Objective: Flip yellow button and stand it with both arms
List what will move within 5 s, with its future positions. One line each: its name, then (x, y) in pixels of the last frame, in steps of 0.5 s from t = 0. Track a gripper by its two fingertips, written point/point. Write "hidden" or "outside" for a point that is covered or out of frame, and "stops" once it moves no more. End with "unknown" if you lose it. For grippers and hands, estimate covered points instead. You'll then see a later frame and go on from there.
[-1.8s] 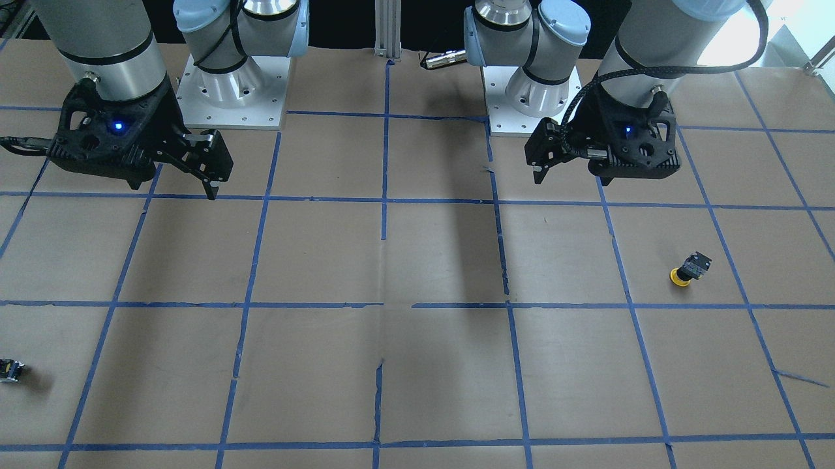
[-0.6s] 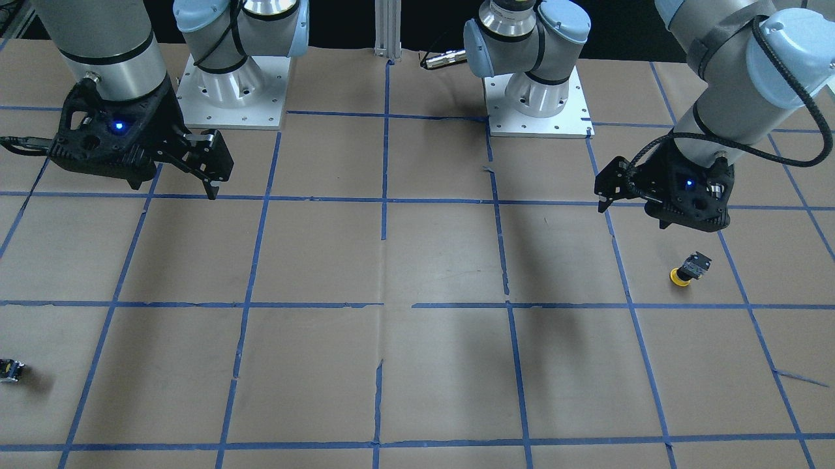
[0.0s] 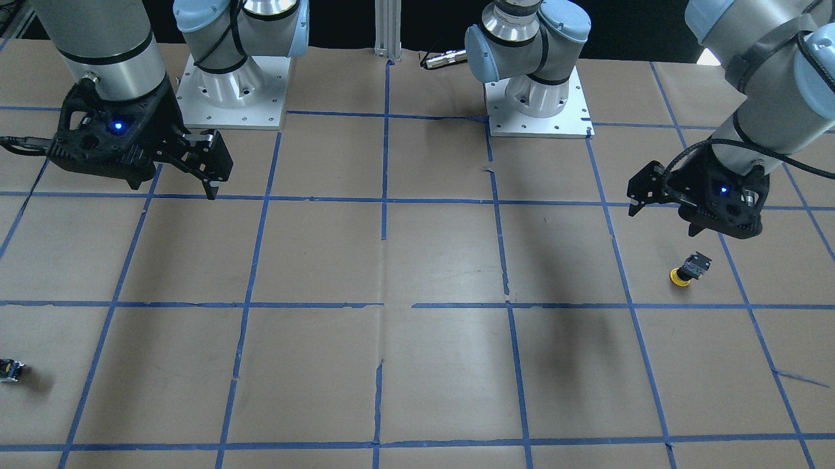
robot's left gripper: (686, 231)/(632, 213) (716, 241)/(667, 219) (728, 250)/(682, 227) (724, 255)/(679, 231) (724, 257)/(680, 232) (725, 260)/(680, 235) (728, 261)/(683, 235) (733, 267)/(688, 241) (726, 273)/(685, 245) (716, 277)/(676, 250) (709, 277)/(672, 251)

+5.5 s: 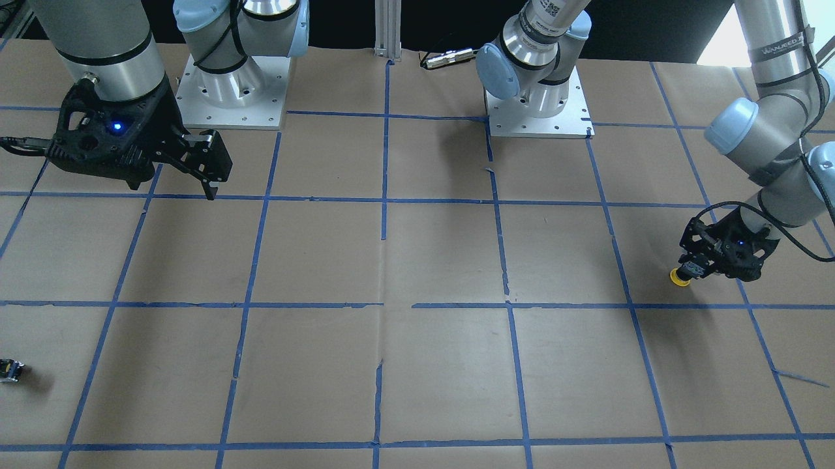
yellow push button: (690, 270) (693, 273) (628, 263) (557, 246) (499, 206) (440, 167) (392, 132) (347, 99) (345, 96) stops
robot's left gripper: (702, 275)/(679, 259) (703, 278)/(685, 266) (637, 272)/(618, 258) (530, 231)/(517, 212) (476, 192)/(468, 170) (420, 153)/(416, 127) (379, 121)/(376, 94) (357, 110)/(356, 82) (354, 106)/(354, 78) stops
robot's right gripper: (210, 195)/(140, 185) (210, 195)/(140, 185) (210, 195)/(140, 185) (207, 196)/(137, 186) (203, 196)/(133, 186) (212, 202)/(147, 191) (203, 219)/(159, 204) (227, 198)/(214, 170) (248, 163)/(259, 118) (308, 126)/(311, 80) (328, 119)/(327, 73)

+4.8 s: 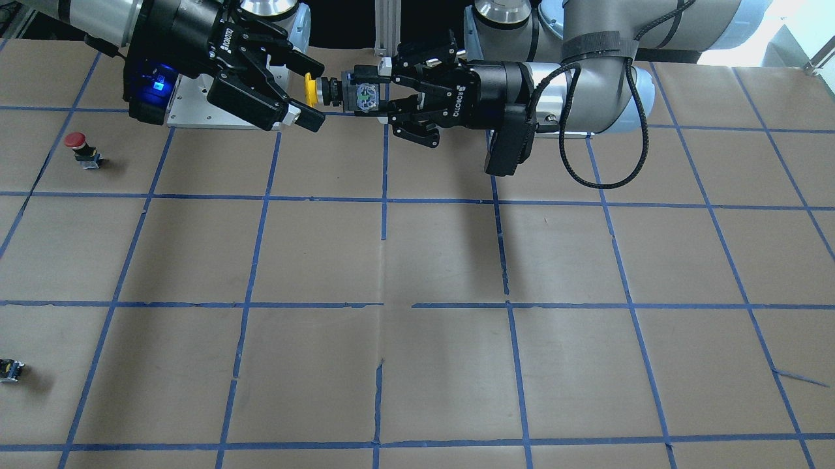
yellow push button: (343, 92) (343, 91) (327, 103) (308, 116) (290, 129) (230, 137) (162, 146) (119, 180) (69, 207) (49, 220) (49, 223)
robot's left gripper: (353, 104)/(353, 74) (353, 100)/(353, 71) (354, 106)/(354, 68) (370, 122)/(368, 56) (402, 151)/(385, 96) (455, 195)/(421, 156) (508, 233)/(463, 207) (549, 236)/(495, 216) (568, 212)/(510, 196) (619, 161)/(556, 154) (632, 148)/(569, 145)
robot's right gripper: (324, 120)/(324, 75) (335, 113)/(334, 85) (334, 111)/(333, 92) (324, 120)/(323, 105) (295, 140)/(285, 133) (243, 143)/(221, 145) (187, 148)/(162, 157) (138, 179)/(118, 194) (86, 200)/(73, 219) (46, 216)/(36, 234) (52, 215)/(42, 231)

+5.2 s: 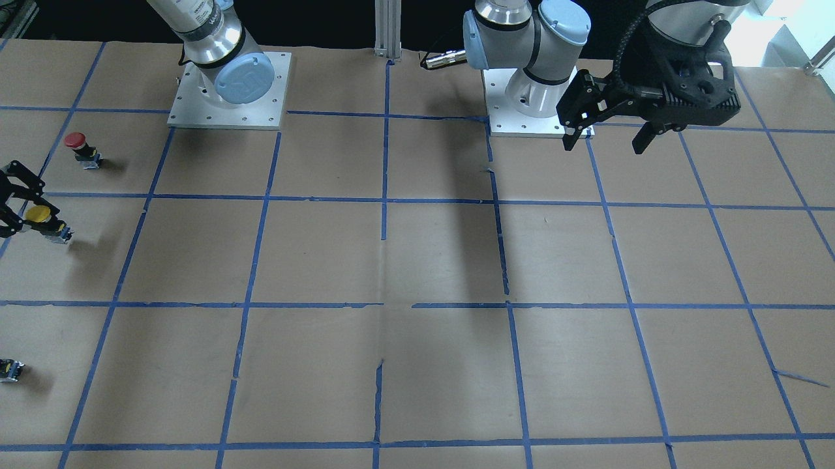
robot's left gripper: (632, 150)/(569, 146) (646, 166)/(580, 163) (657, 151)/(588, 150) (658, 148)/(590, 148) (653, 149)/(585, 148) (655, 147)/(587, 144) (654, 177)/(587, 175) (651, 182)/(586, 183) (645, 189)/(581, 190) (628, 191)/(567, 190) (615, 181)/(551, 182)
robot's right gripper: (56, 215)/(47, 231) (64, 213)/(53, 233) (47, 190)/(25, 231) (30, 172)/outside (95, 152)/(44, 194) (170, 144)/(109, 176) (203, 126)/(137, 144) (240, 119)/(166, 122) (255, 139)/(179, 140) stops

